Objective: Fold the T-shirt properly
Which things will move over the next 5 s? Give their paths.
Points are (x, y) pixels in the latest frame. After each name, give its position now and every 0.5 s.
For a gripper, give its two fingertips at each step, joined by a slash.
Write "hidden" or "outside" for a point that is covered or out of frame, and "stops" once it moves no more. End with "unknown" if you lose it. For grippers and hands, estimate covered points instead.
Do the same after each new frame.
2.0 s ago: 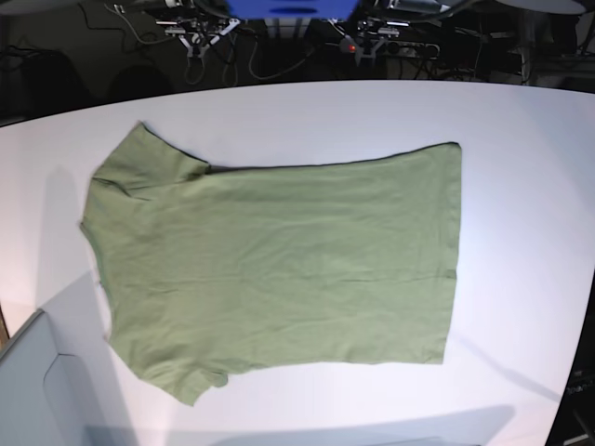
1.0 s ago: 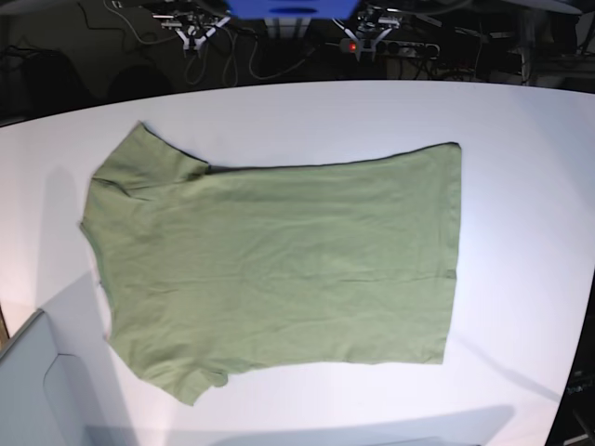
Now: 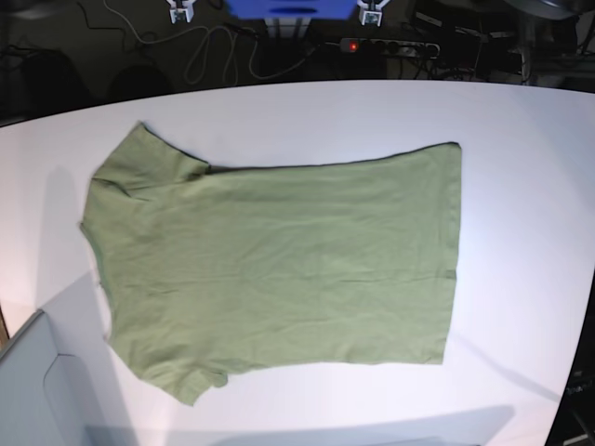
robot's left gripper: outside (380, 3)/(380, 3) (394, 19)/(394, 19) (426, 56)/(426, 56) (442, 102)/(425, 100) (476, 138)/(461, 141) (485, 138)/(461, 145) (481, 140)/(466, 145) (476, 144)/(474, 144) stops
robot's right gripper: outside (181, 2)/(180, 2) (176, 34)/(174, 34) (165, 82)/(163, 83) (168, 110)/(153, 114) (178, 123)/(149, 132) (177, 122)/(148, 131) (177, 120)/(148, 128) (154, 139)/(124, 146) (146, 143)/(119, 148) (146, 143)/(144, 143)

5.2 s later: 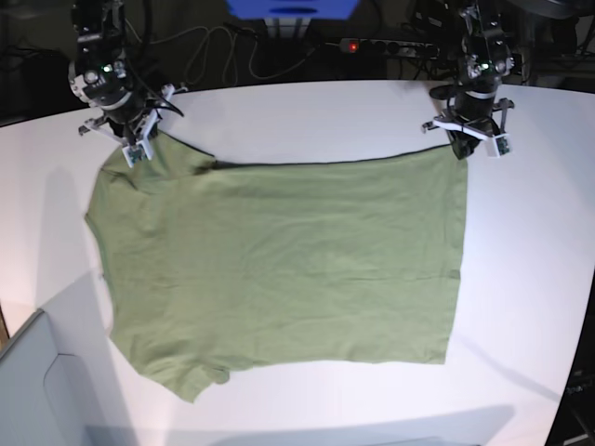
green T-shirt: (273, 260) (266, 249) (263, 246) (266, 256) (268, 265) (269, 267) (269, 267) (269, 267) (269, 267) (269, 267) (268, 261)
robot's left gripper: (475, 143)/(474, 144) (476, 136)/(475, 136) (480, 134)/(478, 135) (485, 169)/(483, 169) (486, 195)/(485, 196) (488, 209)/(486, 210) (487, 219)/(485, 220) (502, 222)/(477, 231) (490, 187)/(466, 196) (486, 191)/(466, 200) (475, 190)/(473, 191)
robot's right gripper: (145, 136)/(143, 137) (111, 138)/(109, 139) (110, 147)/(108, 147) (117, 202)/(115, 202) (119, 238)/(118, 239) (128, 258)/(126, 259) (131, 256)/(129, 256) (142, 249)/(115, 255) (122, 226)/(95, 232) (94, 219)/(68, 222) (98, 201)/(74, 203)

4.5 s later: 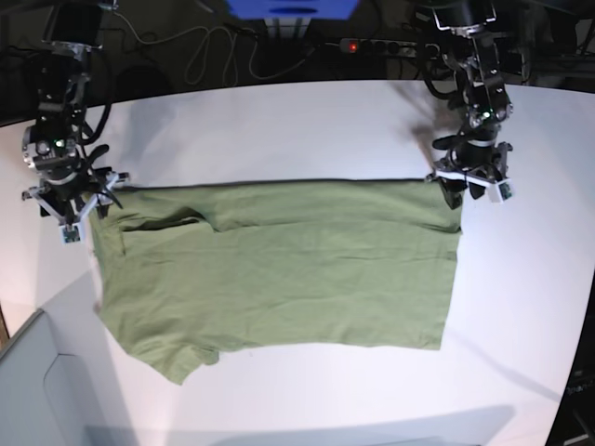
green T-shirt: (269, 267) (268, 261) (265, 256) (263, 253) (263, 235) (261, 205) (259, 194) (259, 187) stops
robot's left gripper: (486, 191)/(466, 200) (475, 190)/(473, 191) (477, 181)/(476, 182) (487, 210)/(486, 211) (476, 157)/(475, 157) (476, 127)/(474, 127) (475, 118)/(473, 118) (473, 105)/(472, 105) (490, 114)/(473, 118) (531, 177)/(506, 189) (517, 255)/(493, 266)
robot's right gripper: (94, 219)/(68, 222) (98, 201)/(74, 203) (79, 204)/(77, 204) (65, 243)/(63, 243) (75, 181)/(73, 182) (80, 145)/(78, 145) (75, 130)/(73, 131) (76, 128)/(72, 129) (80, 140)/(51, 145) (102, 240)/(71, 245) (110, 246)/(80, 251)

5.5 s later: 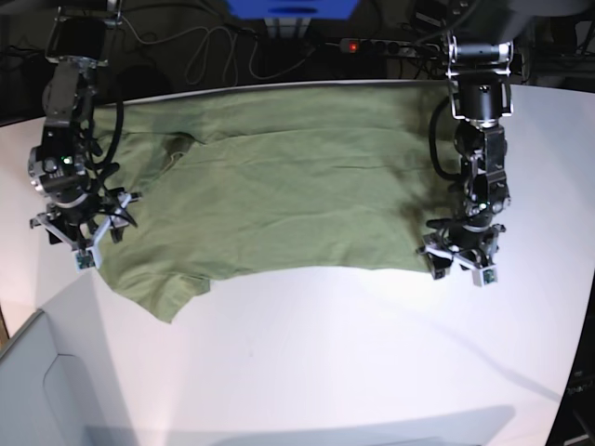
robot's left gripper: (476, 267)/(452, 274) (467, 268)/(461, 270) (464, 272)/(464, 272) (473, 271)/(459, 275) (473, 270)/(459, 274) (468, 271)/(454, 275) (461, 270)/(460, 270) (463, 280)/(462, 280) (462, 273)/(461, 273) (460, 263)/(459, 264) (461, 264)/(460, 264)
robot's right gripper: (109, 244)/(79, 248) (107, 261)/(78, 265) (116, 313)/(81, 312) (120, 314)/(85, 313) (120, 314)/(85, 313) (120, 313)/(85, 313) (119, 316)/(84, 315) (124, 320)/(89, 320) (146, 316)/(114, 318) (139, 307)/(122, 308) (131, 307)/(130, 307)

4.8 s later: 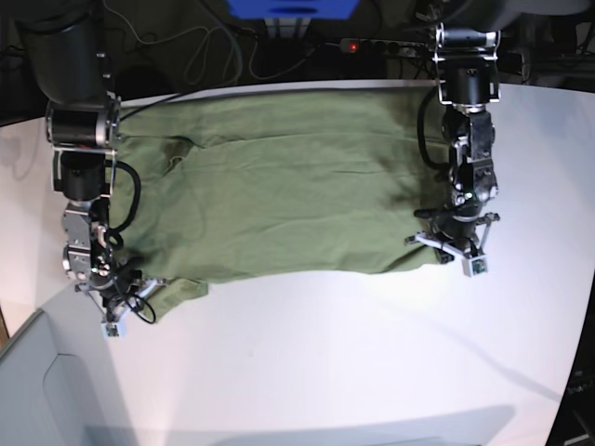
green T-shirt: (261, 190) (264, 189) (266, 187) (266, 182) (267, 175) (268, 166) (265, 163) (262, 158) stops
robot's left gripper: (460, 260)/(459, 261) (462, 261)/(461, 262) (462, 257)/(461, 257) (467, 248)/(465, 248) (467, 236)/(466, 236) (478, 229)/(476, 229) (470, 216)/(469, 216) (470, 210)/(469, 211) (469, 209)/(468, 210) (471, 207)/(469, 207) (469, 189)/(468, 190)
robot's right gripper: (131, 307)/(130, 307) (128, 299)/(127, 299) (105, 295)/(104, 295) (92, 285)/(91, 285) (110, 276)/(109, 276) (111, 243)/(110, 244) (104, 243)/(103, 243) (97, 235)/(96, 235) (99, 211)/(98, 211) (99, 207)/(98, 207) (102, 204)/(101, 204)

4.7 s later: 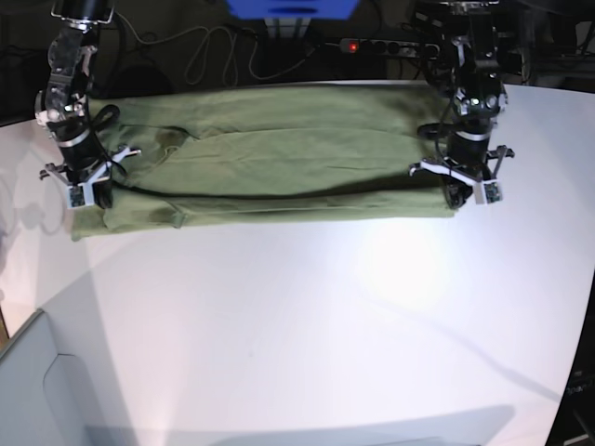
robot's left gripper: (472, 206)/(471, 206) (468, 185)/(467, 185) (468, 190)/(467, 190) (469, 186)/(467, 186) (475, 183)/(459, 187) (478, 190)/(459, 194) (473, 194)/(460, 197) (462, 189)/(462, 189) (464, 183)/(464, 183) (476, 180)/(454, 184) (481, 184)/(451, 191)
robot's right gripper: (100, 209)/(99, 209) (102, 203)/(101, 203) (102, 218)/(101, 218) (102, 221)/(101, 221) (114, 222)/(84, 225) (112, 231)/(79, 236) (115, 222)/(82, 228) (114, 224)/(80, 230) (137, 229)/(102, 238) (125, 243)/(88, 250) (128, 235)/(93, 242)

